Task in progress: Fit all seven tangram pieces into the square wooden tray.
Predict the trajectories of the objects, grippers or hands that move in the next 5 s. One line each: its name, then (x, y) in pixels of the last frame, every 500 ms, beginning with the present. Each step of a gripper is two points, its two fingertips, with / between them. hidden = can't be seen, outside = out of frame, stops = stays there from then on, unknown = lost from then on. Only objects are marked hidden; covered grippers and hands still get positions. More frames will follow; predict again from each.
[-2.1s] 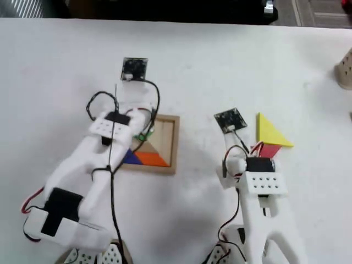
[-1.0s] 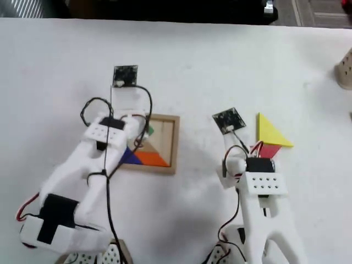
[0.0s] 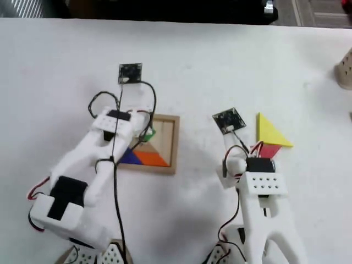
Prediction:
green square piece: (144, 132) hidden hidden hidden hidden (133, 140) (131, 140) hidden hidden hidden hidden
left gripper: (131, 130)/(139, 130) (134, 132)/(141, 132) (136, 133)/(143, 134) (139, 135)/(146, 136) (143, 135)/(150, 136) (137, 132)/(144, 133) (136, 132)/(143, 134) (140, 139)/(147, 141) (149, 142)/(156, 145) (143, 138)/(150, 140) (129, 134)/(136, 135)
right gripper: (240, 168)/(247, 166) (241, 169)/(248, 166) (242, 169)/(248, 167) (243, 169)/(249, 167) (243, 169)/(249, 167) (243, 169)/(249, 167) (243, 170)/(249, 167) (243, 170)/(249, 168) (243, 170)/(249, 168) (243, 170)/(249, 168) (250, 169)/(257, 167)

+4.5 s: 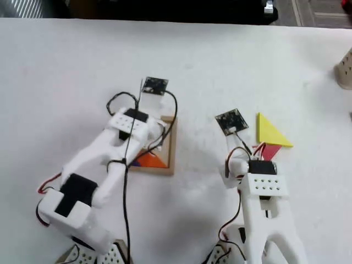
red triangle piece: (259, 155) (259, 155) (259, 155) (259, 155) (259, 155) (259, 155) (259, 155) (256, 158) (249, 164) (248, 164) (235, 160)
yellow triangle piece: (271, 134) (271, 134) (271, 134) (271, 134) (271, 134) (270, 134) (267, 134) (261, 137) (257, 139) stops
left gripper: (143, 138)/(150, 140) (129, 134)/(136, 135) (115, 130)/(122, 129) (104, 126)/(111, 124) stops
right gripper: (243, 170)/(249, 168) (250, 169)/(257, 167) (257, 167)/(264, 167) (263, 165)/(270, 165) (265, 156)/(271, 156) (277, 143)/(283, 144) (285, 137)/(291, 138) (276, 143)/(283, 143) (269, 161)/(276, 160) (268, 166)/(275, 165) (252, 162)/(259, 161)

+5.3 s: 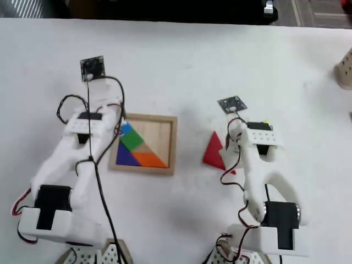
right gripper: (236, 159)/(243, 157) (225, 156)/(233, 153) (211, 158)/(219, 154) (209, 159)/(218, 155) (207, 161)/(216, 156) (204, 161)/(215, 157) (208, 153)/(220, 149) (209, 148)/(223, 144) (207, 152)/(221, 147) (202, 159)/(216, 153) (200, 159)/(213, 154)

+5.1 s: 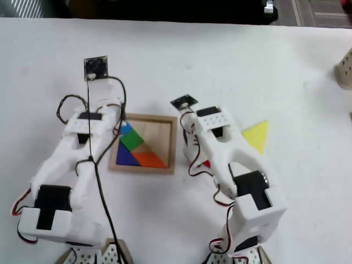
red triangle piece: (212, 155) (207, 141) hidden hidden (211, 139) (213, 139) (214, 140) (214, 141) stops
right gripper: (200, 158)/(213, 153) (213, 153)/(226, 149) (205, 144)/(219, 140) (195, 141)/(210, 137) (194, 139)/(210, 135) (196, 138)/(213, 134) (197, 140)/(216, 134) (196, 143)/(219, 135) (199, 144)/(220, 136) (203, 143)/(221, 136) (203, 144)/(220, 137)

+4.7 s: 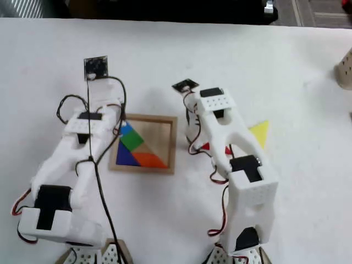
red triangle piece: (217, 142) (214, 144) (212, 146) (205, 147) (182, 147) (164, 146) stops
left gripper: (103, 125)/(110, 124) (103, 125)/(110, 124) (103, 125)/(110, 124) (101, 125)/(109, 124) (95, 123)/(102, 121) (89, 121)/(96, 119) (97, 127)/(104, 126) (121, 145)/(128, 146) (152, 173)/(158, 177) (146, 177)/(152, 181) (140, 167)/(147, 170)
right gripper: (204, 143)/(221, 136) (202, 144)/(219, 137) (199, 146)/(216, 139) (192, 148)/(209, 141) (170, 152)/(186, 142) (156, 154)/(173, 142) (193, 157)/(212, 147) (234, 170)/(256, 163) (236, 179)/(258, 171) stops

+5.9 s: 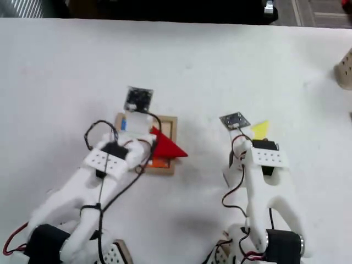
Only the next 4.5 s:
red triangle piece: (164, 147) (163, 146) (163, 145) (161, 143) (157, 140) (157, 140) (159, 142) (162, 146) stops
left gripper: (130, 150)/(137, 151) (133, 153)/(140, 155) (145, 159)/(151, 161) (145, 150)/(152, 152) (132, 140)/(139, 141) (133, 134)/(140, 134) (138, 130)/(145, 130) (143, 127)/(151, 128) (138, 149)/(145, 151) (150, 151)/(156, 154)

